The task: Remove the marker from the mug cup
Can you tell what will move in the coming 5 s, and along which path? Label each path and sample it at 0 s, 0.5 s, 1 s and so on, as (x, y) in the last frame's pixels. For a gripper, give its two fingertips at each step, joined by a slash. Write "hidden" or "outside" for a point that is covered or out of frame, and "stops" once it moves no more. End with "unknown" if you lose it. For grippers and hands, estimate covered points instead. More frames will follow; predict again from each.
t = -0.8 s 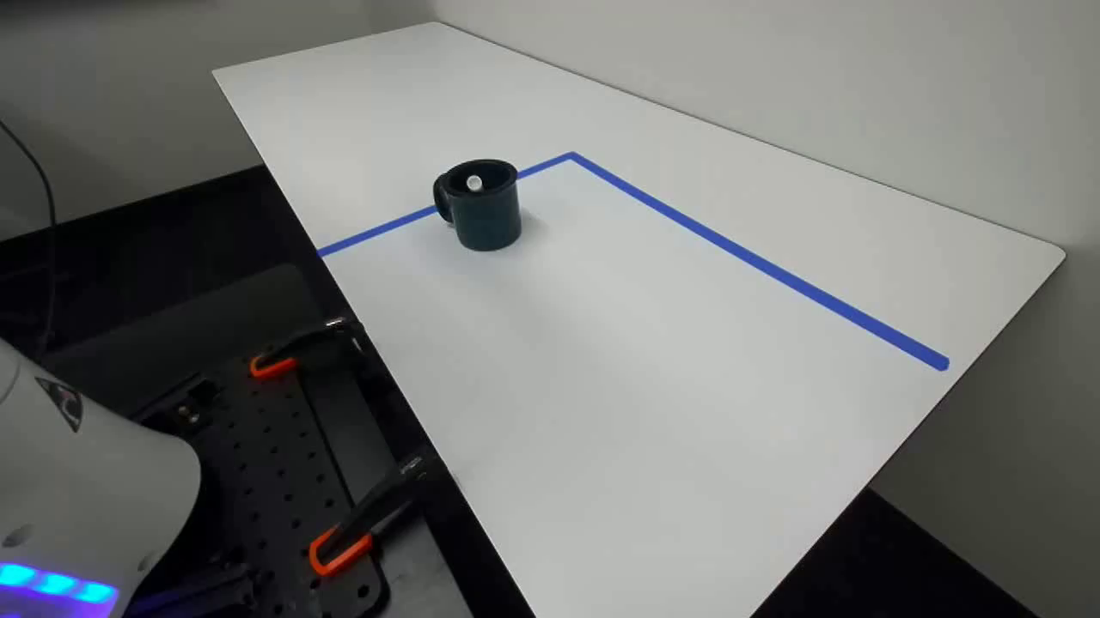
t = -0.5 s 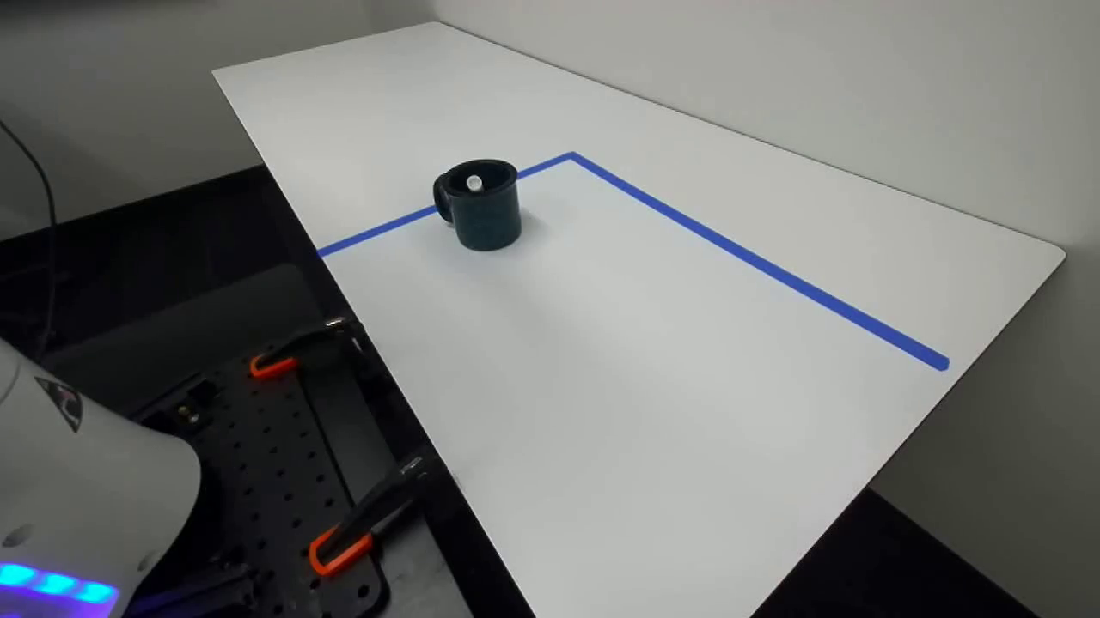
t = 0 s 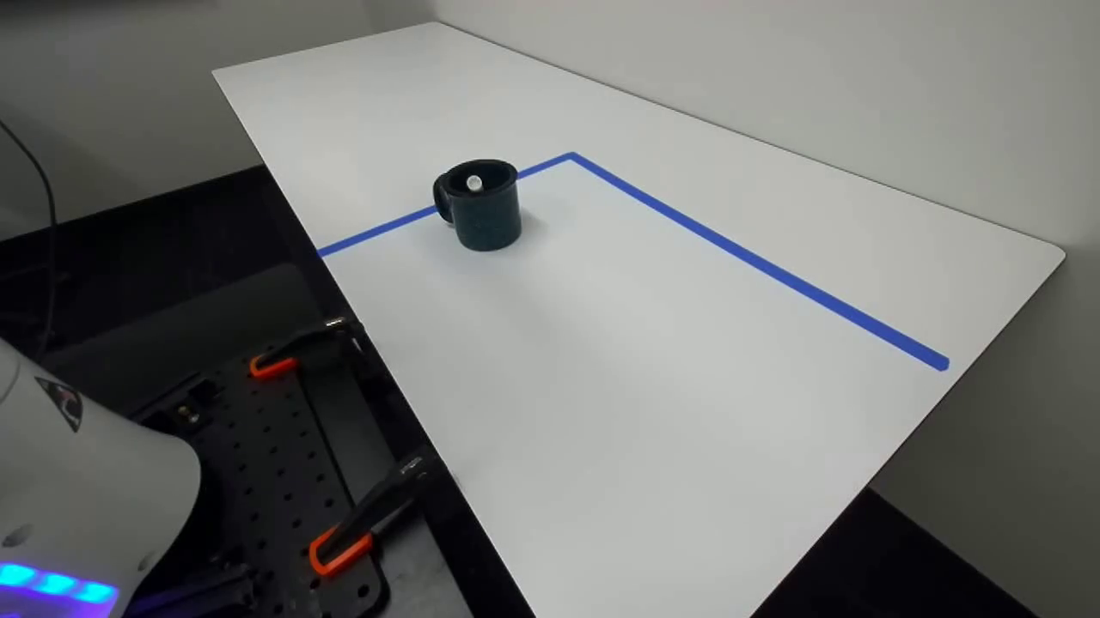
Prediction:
gripper: outside outside outside (435, 29)/(369, 30) (470, 74)/(401, 73) (482, 120)/(415, 113) (474, 155)/(431, 149) (495, 167)/(447, 158) (498, 180)/(473, 175) (499, 192)/(474, 186) (498, 197)/(475, 192)

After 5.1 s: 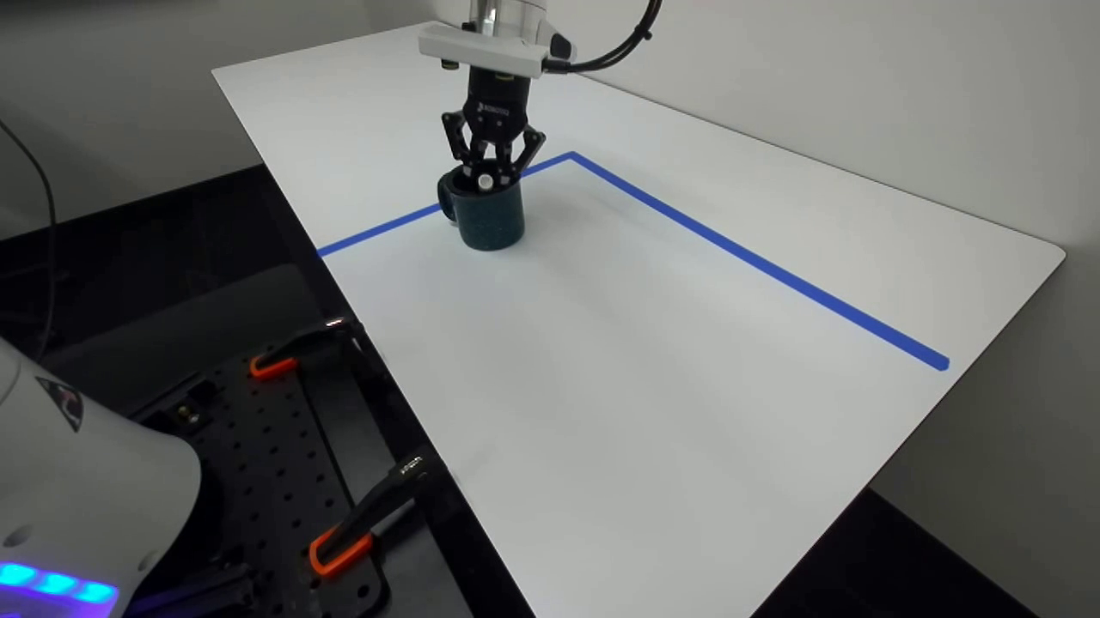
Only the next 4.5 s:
white marker with brown cap: (492, 201) (488, 199) (485, 170) (486, 136) (548, 160) (545, 203) (530, 222) (523, 231) (520, 237) (516, 243)
gripper: (497, 201)/(474, 195) (494, 201)/(481, 198) (490, 176)/(477, 173) (491, 142)/(477, 140) (553, 167)/(539, 163) (552, 213)/(540, 207) (531, 230)/(521, 223) (539, 239)/(526, 230) (564, 233)/(521, 209) (574, 184)/(520, 158)

